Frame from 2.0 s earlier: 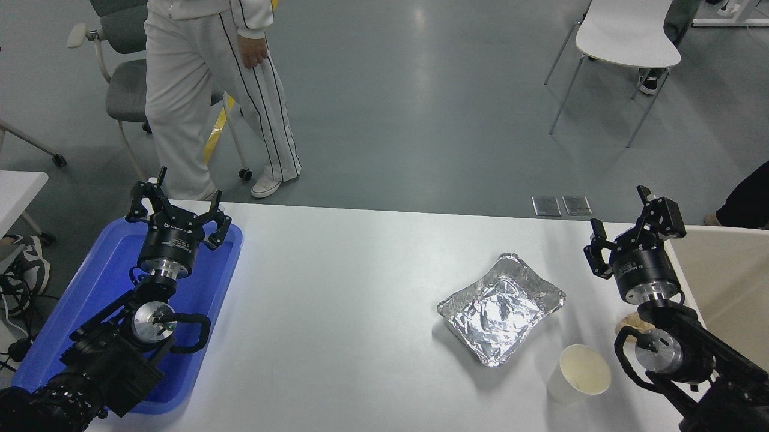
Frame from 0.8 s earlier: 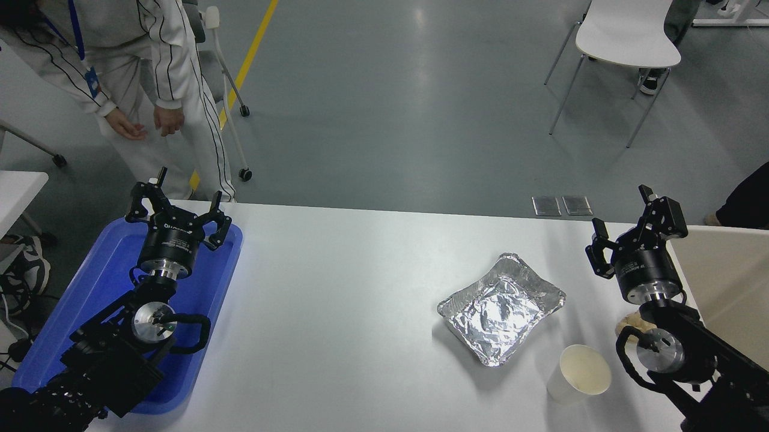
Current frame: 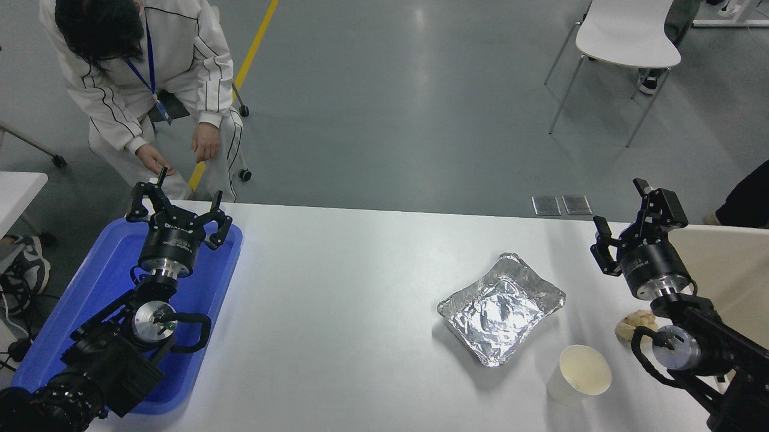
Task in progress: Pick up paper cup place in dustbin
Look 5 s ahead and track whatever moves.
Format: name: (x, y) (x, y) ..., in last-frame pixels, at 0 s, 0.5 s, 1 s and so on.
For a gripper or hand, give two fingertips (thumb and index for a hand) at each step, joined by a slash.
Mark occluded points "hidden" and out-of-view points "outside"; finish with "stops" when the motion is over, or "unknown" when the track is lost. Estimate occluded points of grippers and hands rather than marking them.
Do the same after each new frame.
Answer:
human hand on the left: (169, 164)/(168, 174) (166, 86)/(166, 96) (162, 66)/(162, 75) (153, 64)/(154, 75) (139, 75)/(138, 86) (135, 77)/(134, 87) (137, 75)/(138, 86) stops
human hand on the right: (193, 148)/(198, 160) (185, 102)/(189, 114) (174, 77)/(179, 89) (158, 70)/(164, 84) (141, 76)/(144, 91) (138, 80)/(141, 94) (141, 81)/(146, 97) stops
robot's right gripper: (635, 182)/(598, 216) (586, 181)/(580, 221) (574, 228)/(601, 256) (589, 257)/(632, 283) (608, 281)/(670, 285) (620, 243)/(687, 239) (627, 219)/(694, 213) (634, 244)/(700, 241) (618, 328)/(676, 331) (586, 356)/(635, 359) (590, 378)/(614, 378)

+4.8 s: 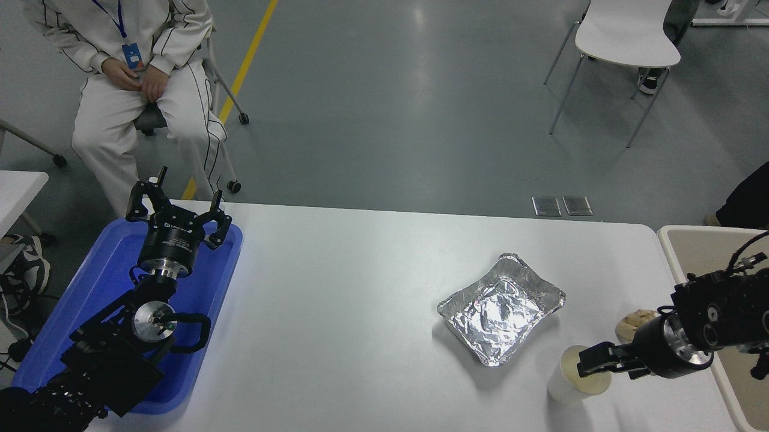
white paper cup: (579, 374) (579, 374) (587, 374) (602, 361) (623, 308) (649, 234) (677, 215) (759, 239) (768, 272) hidden (768, 307)
robot's right gripper: (585, 369)/(629, 371) (603, 380)/(603, 380) (608, 382)/(608, 382) (626, 367)/(626, 367) (651, 315)/(651, 315) (677, 239)/(677, 239) (702, 221)/(702, 221) outside outside outside outside

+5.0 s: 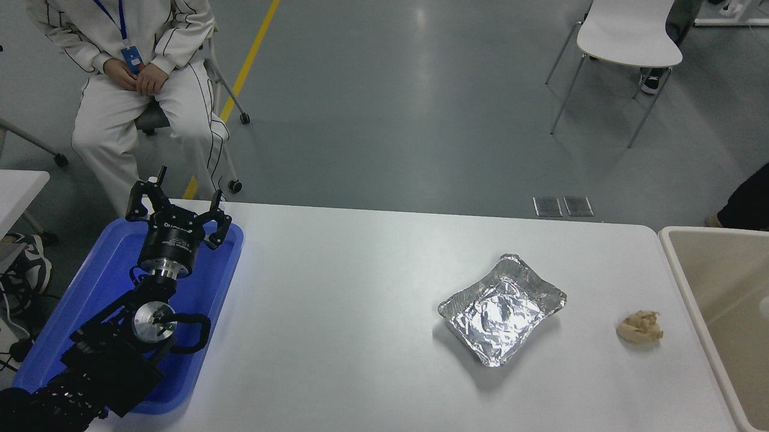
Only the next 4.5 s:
human hand on the left: (136, 76)/(136, 88) (135, 76)/(135, 88) (137, 76)/(138, 88) (137, 76)/(138, 88) (137, 76)/(138, 88) (137, 75)/(139, 88) (134, 72)/(133, 85) (125, 66)/(120, 79) (131, 70)/(126, 82) (130, 79)/(126, 91)
human hand on the right: (137, 78)/(141, 92) (136, 79)/(138, 94) (139, 78)/(143, 92) (139, 79)/(144, 95) (139, 79)/(144, 95) (140, 80)/(145, 97) (136, 77)/(138, 92) (123, 69)/(122, 83) (129, 75)/(130, 87) (130, 82)/(130, 95)
robot's right gripper: outside outside outside outside outside outside (753, 297)/outside (699, 302)/(766, 321) (672, 253)/(745, 258) (656, 223)/(731, 221)

